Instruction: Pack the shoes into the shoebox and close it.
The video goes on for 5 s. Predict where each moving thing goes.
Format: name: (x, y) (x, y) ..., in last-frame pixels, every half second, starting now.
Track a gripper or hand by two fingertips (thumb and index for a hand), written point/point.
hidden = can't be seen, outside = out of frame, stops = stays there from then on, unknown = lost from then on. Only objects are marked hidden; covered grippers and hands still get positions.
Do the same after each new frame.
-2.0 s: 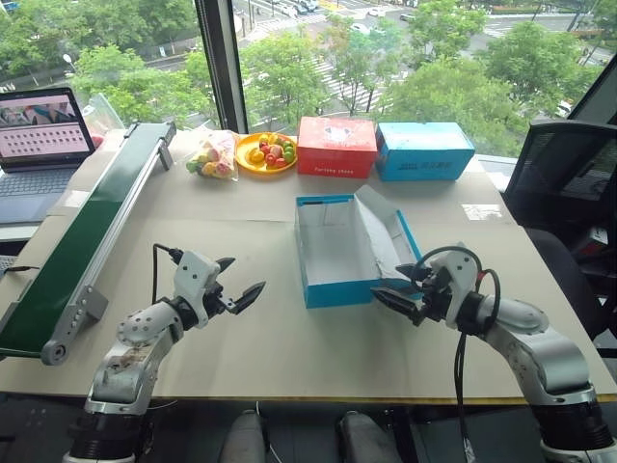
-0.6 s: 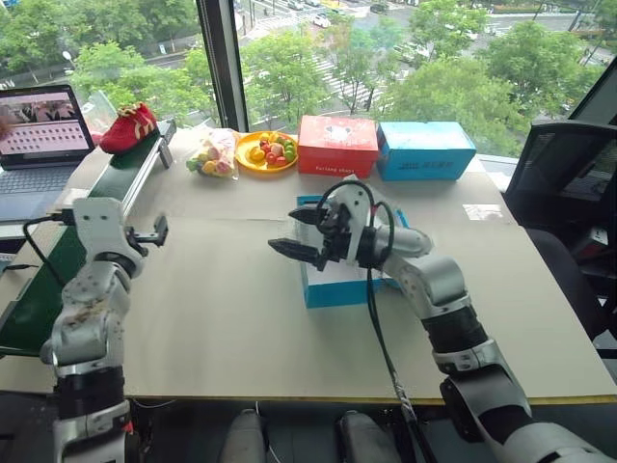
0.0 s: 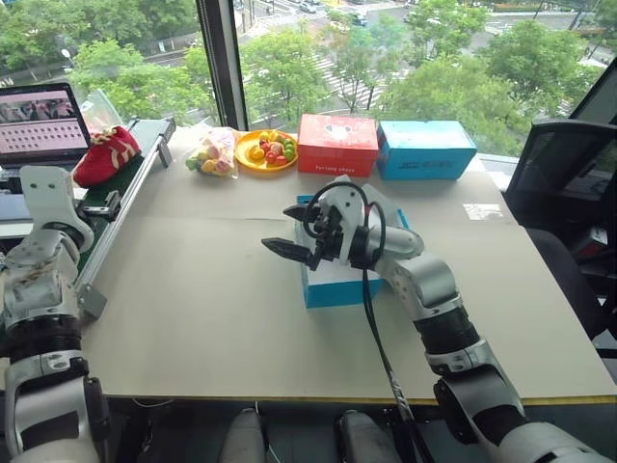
red shoe: (107, 158) (83, 183) (62, 215) (75, 218) (127, 199) (264, 167) (310, 165) (315, 168) (319, 164) (327, 155) (334, 215)
blue shoebox with hinged lid: (353, 249) (353, 247) (355, 248) (362, 249) (370, 250) (360, 248) stops
left gripper: (43, 191)/(117, 192) (14, 205)/(79, 212) (19, 224)/(62, 230) (44, 227)/(80, 232) (108, 207)/(139, 209) (245, 180)/(268, 185) (292, 181)/(311, 187) (299, 182)/(318, 189) (284, 194)/(305, 207) (242, 223)/(269, 252) (249, 226)/(274, 260)
right gripper: (261, 241)/(282, 211) (270, 251)/(289, 219) (274, 253)/(293, 222) (278, 253)/(297, 222) (281, 252)/(302, 221) (298, 208)/(323, 196) (313, 184)/(334, 179) (326, 170)/(340, 166) (334, 158)/(344, 154) (342, 143)/(351, 138) (343, 203)/(350, 195)

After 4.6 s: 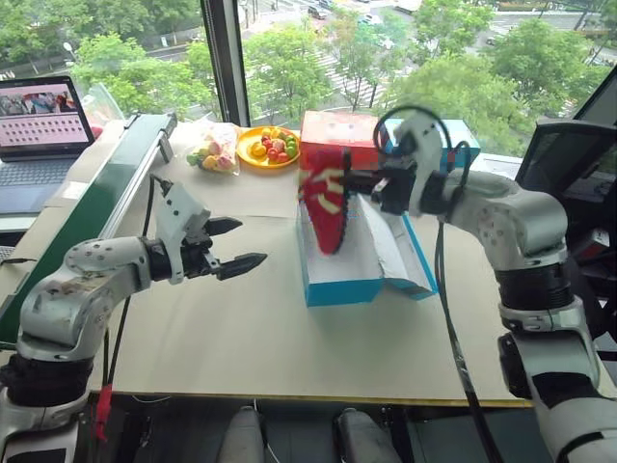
red shoe: (326, 196) (336, 219) (344, 238) (342, 239) (343, 239) (344, 240) (344, 240) (343, 240) (346, 240) (349, 240) (340, 238)
red shoe: hidden hidden hidden (44, 81) (136, 128) (122, 152) (103, 181) (78, 215) (83, 221) (180, 148) (273, 161)
left gripper: (243, 223)/(268, 256) (250, 227)/(275, 262) (246, 229)/(272, 263) (196, 220)/(228, 245) (123, 208)/(172, 217) (65, 217)/(123, 220) (19, 239)/(78, 241) (23, 252)/(79, 254) (49, 241)/(101, 243) (156, 171)/(195, 174) (247, 183)/(280, 190)
right gripper: (340, 180)/(347, 175) (344, 208)/(350, 200) (341, 229)/(348, 215) (312, 220)/(324, 183) (272, 236)/(290, 205) (258, 243)/(277, 212) (266, 249)/(284, 219) (272, 250)/(290, 218) (275, 241)/(293, 213) (272, 199)/(291, 188) (295, 166)/(311, 163)
human hand: outside outside outside (40, 91)/(66, 100) (130, 108)/(148, 116) outside outside outside outside outside outside

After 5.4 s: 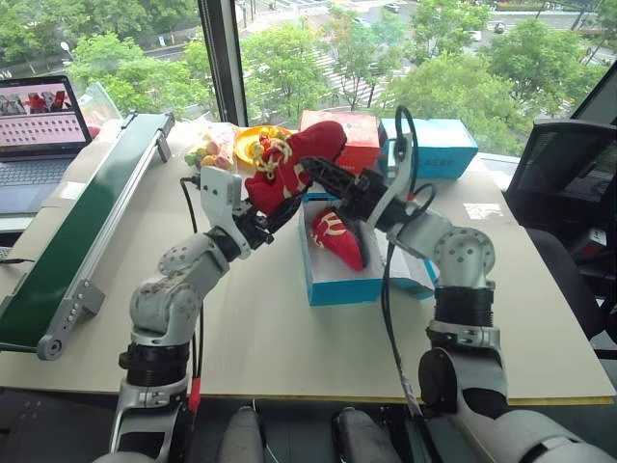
red shoe: (293, 169) (294, 173) (309, 176) (344, 230) (342, 255) (338, 258) (335, 261) (333, 261) stops
left gripper: (269, 191)/(301, 196) (272, 195)/(304, 200) (261, 200)/(291, 225) (244, 234)/(271, 262) (246, 235)/(274, 264) (244, 238)/(272, 266) (237, 237)/(265, 267) (230, 231)/(258, 262) (234, 231)/(261, 264) (253, 231)/(275, 266) (271, 231)/(286, 267)
right gripper: (301, 161)/(315, 157) (314, 154)/(326, 152) (324, 161)/(335, 157) (348, 213)/(356, 203) (345, 242)/(352, 231) (333, 238)/(340, 216) (324, 226)/(334, 193) (328, 235)/(326, 215) (348, 261)/(335, 238) (371, 289)/(367, 273) (401, 309)/(409, 306)

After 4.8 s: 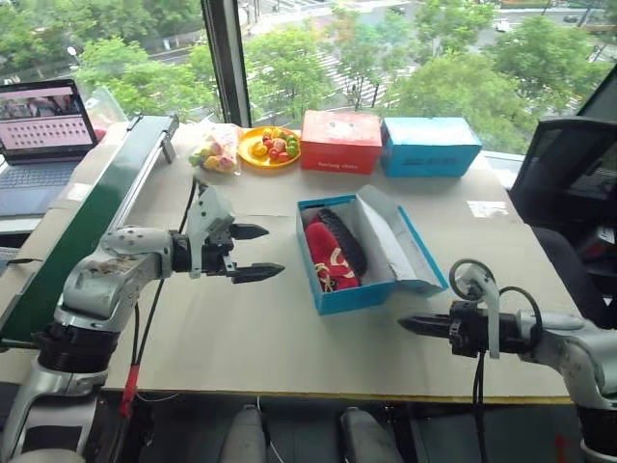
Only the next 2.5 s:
blue shoebox with hinged lid: (363, 253) (361, 252) (348, 252) (340, 252) (343, 253) (345, 254)
left gripper: (269, 231)/(285, 267) (273, 229)/(287, 266) (261, 230)/(276, 267) (247, 226)/(265, 262) (240, 220)/(263, 254) (235, 209)/(262, 240)
right gripper: (397, 321)/(406, 317) (406, 291)/(415, 288) (390, 262)/(400, 262) (346, 241)/(357, 240) (304, 238)/(315, 230) (329, 235)/(345, 214)

